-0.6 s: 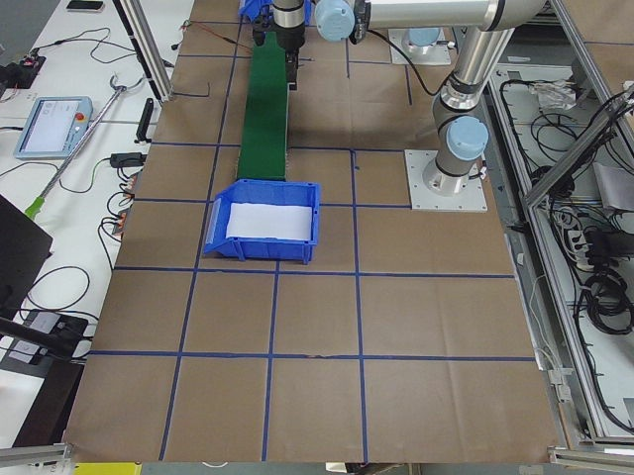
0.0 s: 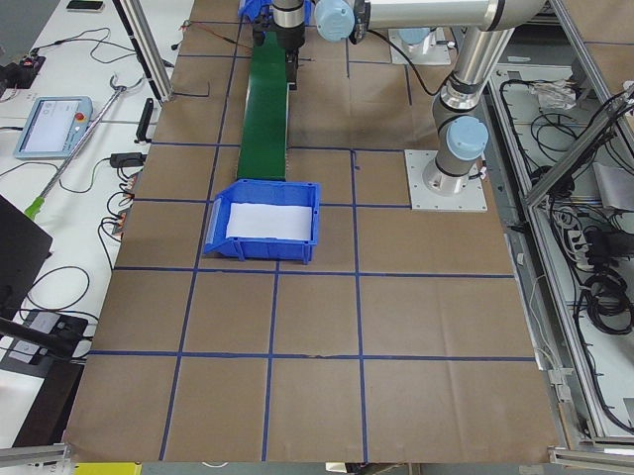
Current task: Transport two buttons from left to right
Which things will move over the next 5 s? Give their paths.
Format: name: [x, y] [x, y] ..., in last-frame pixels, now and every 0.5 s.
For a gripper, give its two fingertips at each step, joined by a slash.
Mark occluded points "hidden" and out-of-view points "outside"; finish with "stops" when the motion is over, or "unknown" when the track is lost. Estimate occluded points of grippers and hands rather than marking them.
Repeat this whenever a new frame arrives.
robot's right gripper: outside outside [272, 1]/outside [272, 4]/outside outside outside outside outside outside outside outside

